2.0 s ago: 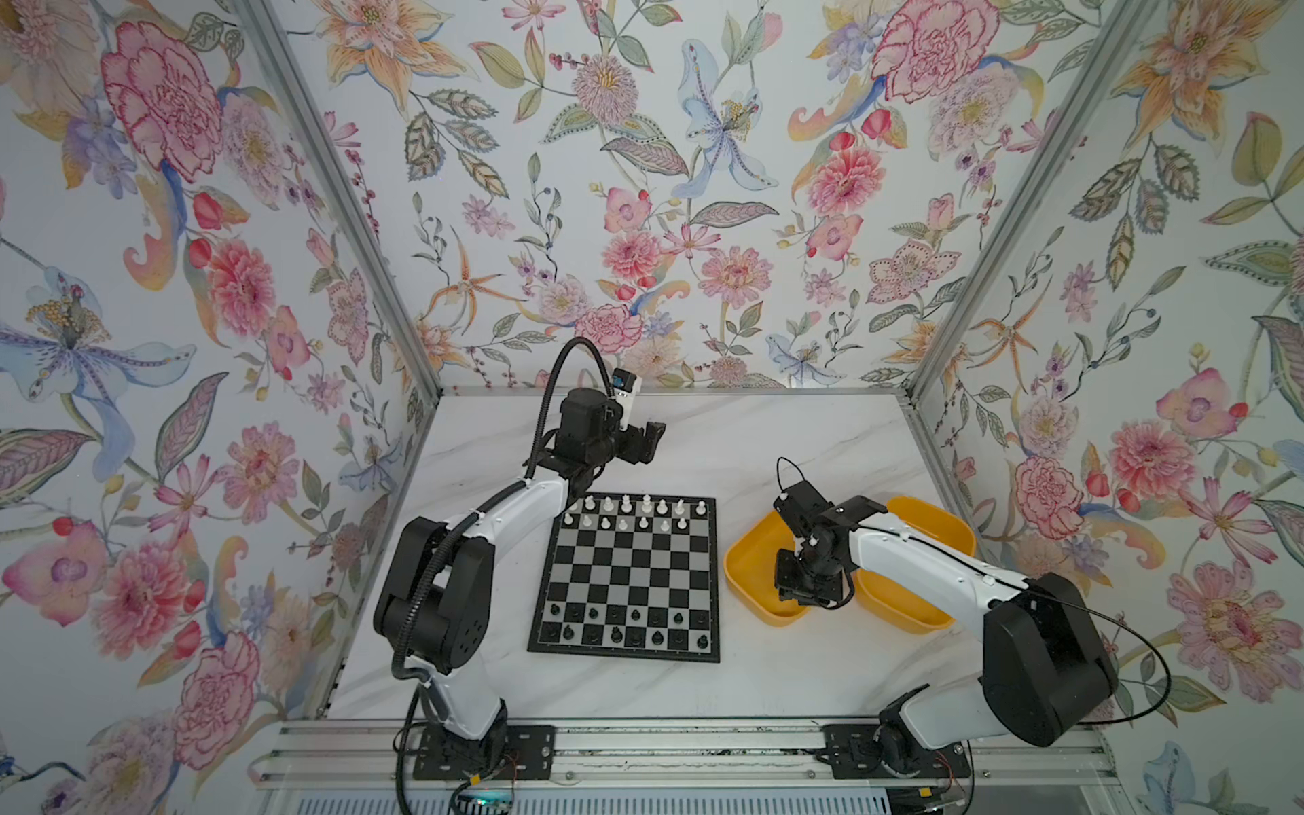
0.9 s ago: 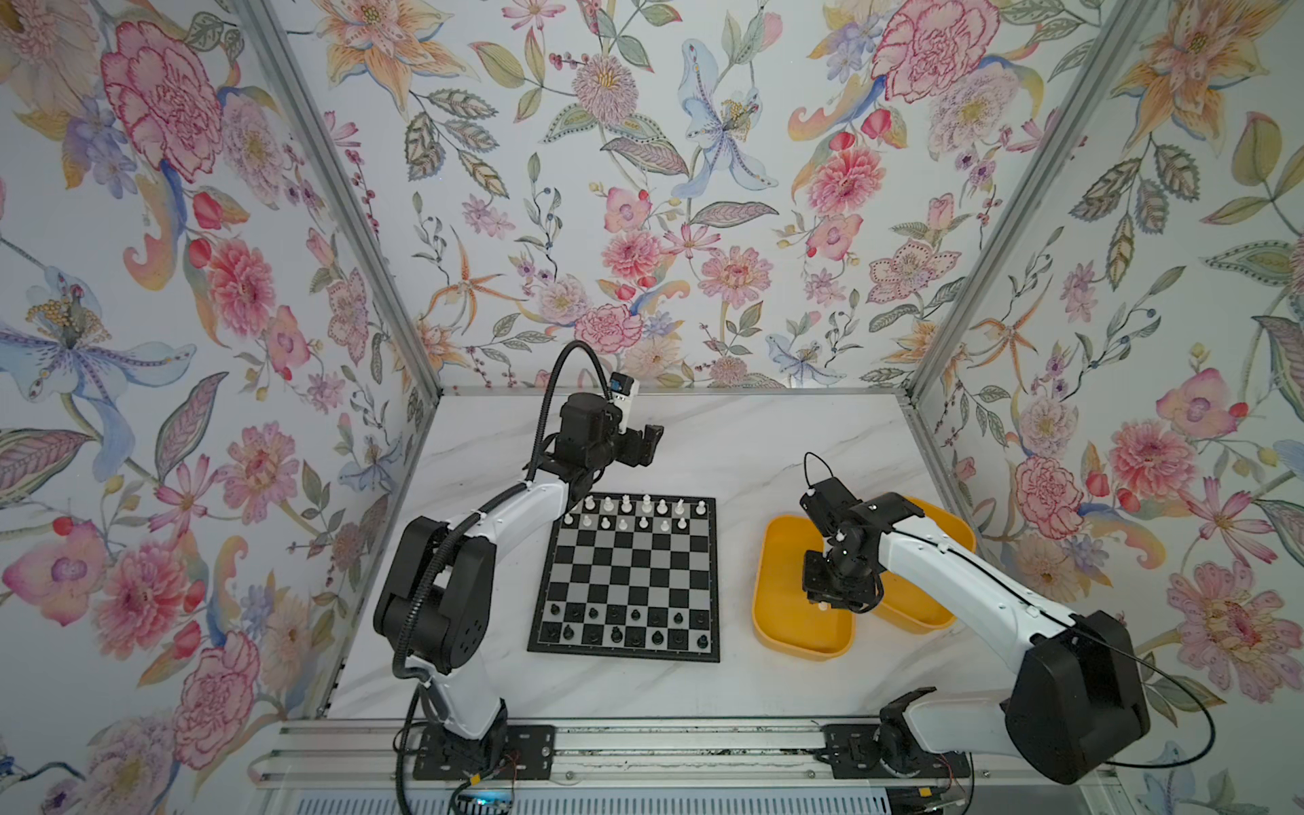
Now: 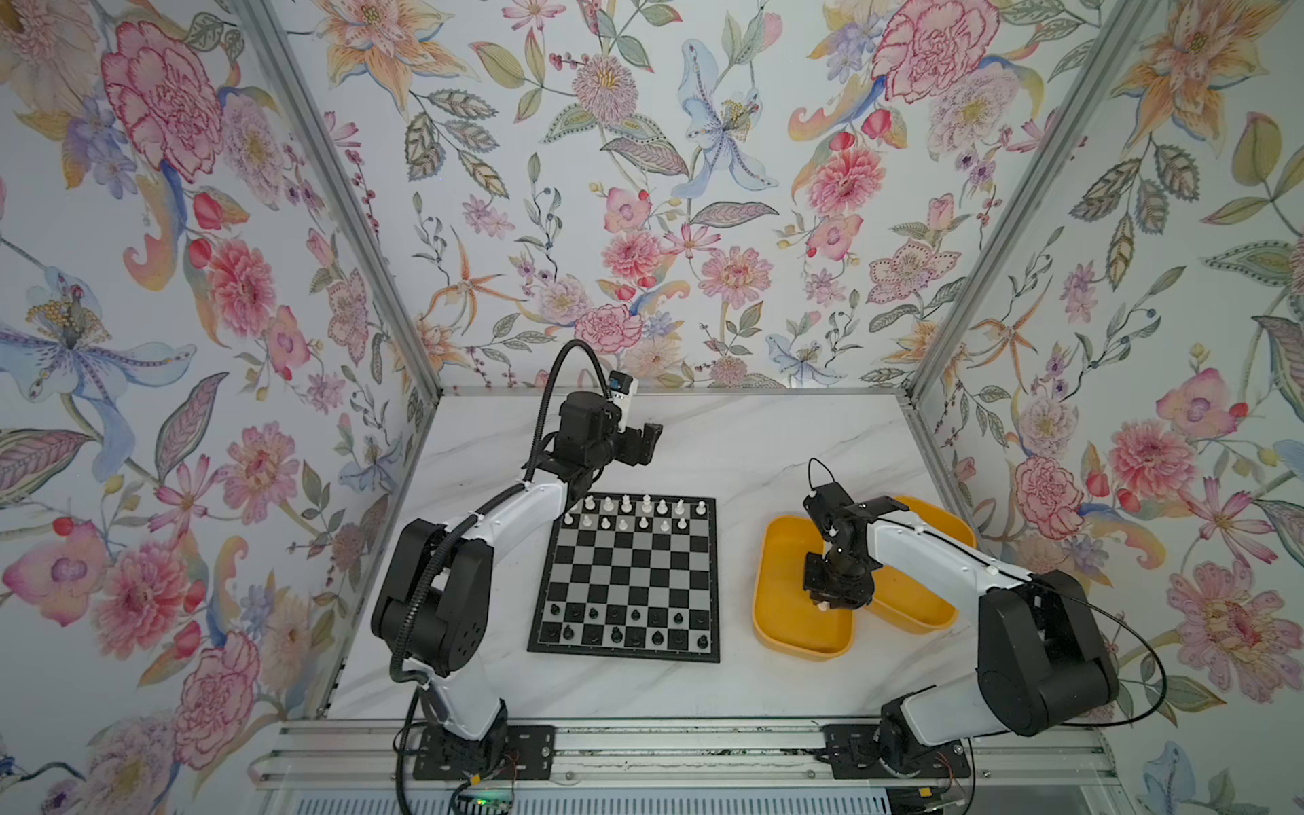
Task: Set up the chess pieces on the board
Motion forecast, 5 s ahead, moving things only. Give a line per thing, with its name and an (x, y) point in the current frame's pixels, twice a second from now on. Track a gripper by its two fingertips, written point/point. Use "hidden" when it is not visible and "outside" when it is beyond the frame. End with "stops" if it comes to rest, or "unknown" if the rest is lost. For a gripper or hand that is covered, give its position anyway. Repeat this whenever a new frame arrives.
robot's right gripper: (815, 602)/(830, 605) (816, 601)/(830, 605) (818, 604)/(830, 607) (818, 606)/(830, 608) (818, 606)/(828, 608) (814, 603)/(828, 607) (814, 600)/(826, 603) (816, 601)/(826, 604) (819, 604)/(826, 606) (820, 603)/(824, 604) (804, 568)/(807, 569)

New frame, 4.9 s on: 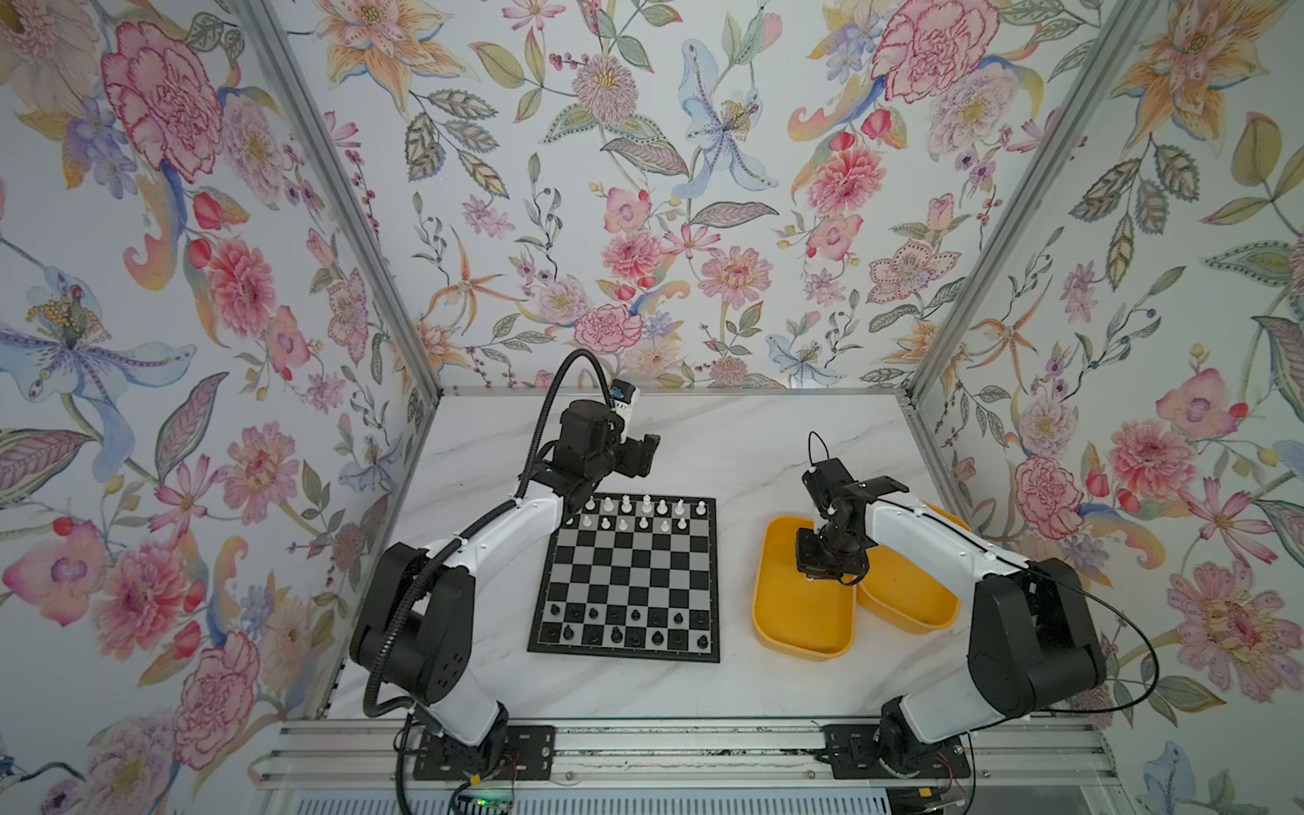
robot's left gripper: (620, 425)/(660, 440) (598, 448)/(640, 462) (583, 464)/(627, 476) (577, 465)/(621, 477) (571, 466)/(616, 478) (572, 462)/(617, 474) (537, 430)/(591, 440) (459, 468)/(520, 463) (450, 505)/(510, 499) (465, 510)/(522, 507) (466, 511)/(521, 508)
robot's right gripper: (808, 575)/(812, 576) (773, 519)/(776, 519) (725, 506)/(728, 505) (699, 522)/(702, 522) (698, 526)/(703, 525) (692, 522)/(710, 520) (710, 451)/(760, 448) (807, 466)/(866, 466) (821, 523)/(876, 517) (846, 507)/(901, 508) (830, 509)/(882, 509)

